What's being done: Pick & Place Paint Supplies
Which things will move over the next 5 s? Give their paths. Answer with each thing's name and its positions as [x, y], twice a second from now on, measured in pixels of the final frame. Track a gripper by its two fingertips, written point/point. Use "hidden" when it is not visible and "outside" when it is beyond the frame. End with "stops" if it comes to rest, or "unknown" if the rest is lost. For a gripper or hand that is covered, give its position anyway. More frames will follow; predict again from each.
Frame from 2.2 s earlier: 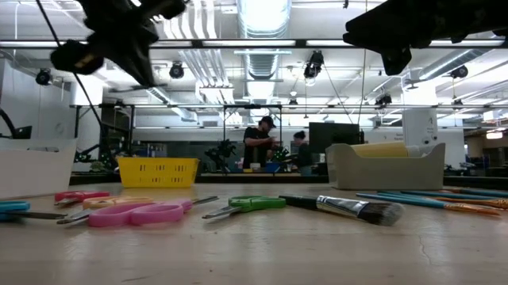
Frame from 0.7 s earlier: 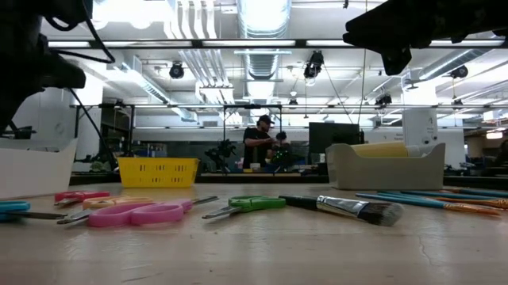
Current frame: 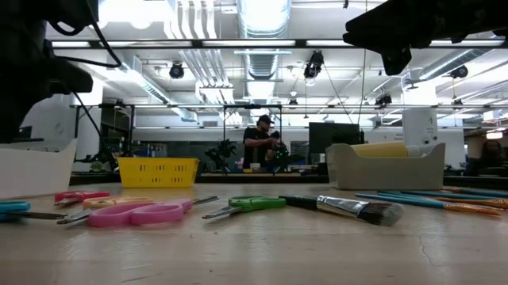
robot's left gripper: [0, 141]/[2, 142] [1, 144]/[4, 144] outside outside outside outside outside outside/[4, 141] [90, 106]/[101, 102] [164, 84]/[170, 80] [202, 68]/[206, 66]

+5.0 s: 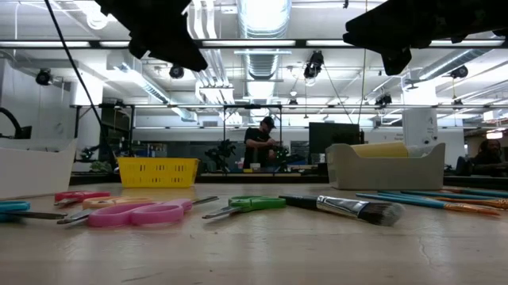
thin blue paintbrush: [429, 203] [429, 203] [429, 203] [429, 203] [429, 203] [429, 203] [429, 203] [429, 203] [429, 203] [429, 202] [390, 184]
robot's right gripper: [345, 30]/[343, 39] [345, 30]/[343, 39] [345, 30]/[343, 39] [345, 27]/[343, 37] [341, 36]/[340, 47] [369, 98]/[374, 105] [380, 162]/[386, 162] [376, 191]/[383, 190] [383, 206]/[390, 205] [389, 206]/[389, 206] [383, 199]/[384, 199]

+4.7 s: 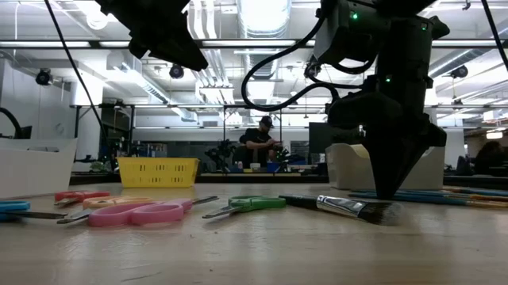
thin blue paintbrush: [429, 201] [365, 173] [301, 146] [229, 132] [204, 165] [195, 186] [187, 196] stops
robot's right gripper: [389, 206]/[389, 206] [359, 181]/[360, 181] [272, 133]/[273, 133] [223, 123]/[224, 124] [200, 152]/[200, 153] [205, 153]/[215, 161] [206, 153]/[216, 161] [212, 112]/[221, 120] [268, 61]/[271, 69] [294, 58]/[295, 65] [295, 61]/[295, 68]

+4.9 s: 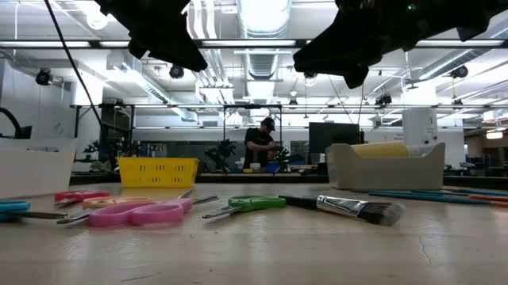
thin blue paintbrush: [183, 196] [183, 196] [183, 196] [183, 196] [183, 196] [183, 196] [183, 196] [183, 196] [173, 196] [174, 189] [168, 149]
robot's left gripper: [201, 68]/[206, 67] [201, 69]/[206, 67] [181, 88]/[188, 83] [173, 94]/[182, 88] [168, 136]/[179, 132] [175, 166]/[187, 163] [180, 180]/[192, 178] [179, 195]/[191, 194] [182, 195]/[183, 195] [183, 191]/[184, 191] [178, 147]/[178, 147]

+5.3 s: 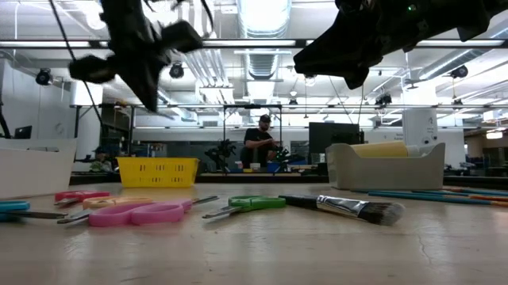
thin blue paintbrush: [144, 111] [44, 72] [23, 103] [11, 121] hidden hidden hidden hidden hidden hidden hidden
robot's left gripper: [152, 109]/[152, 109] [61, 79]/[61, 79] [21, 95]/[22, 95] outside outside outside outside outside outside [11, 132]/[25, 132] [129, 86]/[135, 81]

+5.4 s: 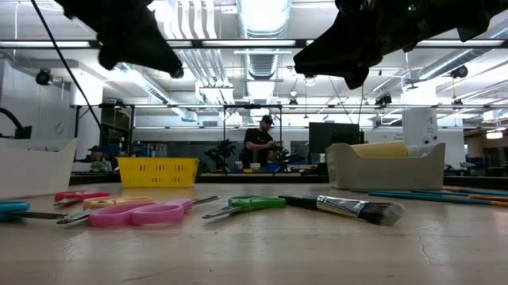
robot's left gripper: [179, 70]/[183, 66] [194, 66]/[195, 62] [194, 68]/[194, 64] [193, 71]/[193, 67] [188, 82]/[188, 80] [181, 95]/[181, 94] [180, 97]/[180, 96] [179, 100]/[178, 99] [178, 101]/[178, 100] stops
robot's right gripper: [295, 63]/[296, 69] [295, 63]/[296, 69] [295, 63]/[296, 69] [295, 63]/[296, 69] [295, 61]/[295, 69] [296, 53]/[297, 66] [307, 65]/[311, 78] [305, 123]/[315, 131] [303, 173]/[313, 176] [302, 197]/[312, 198] [308, 206]/[313, 206]

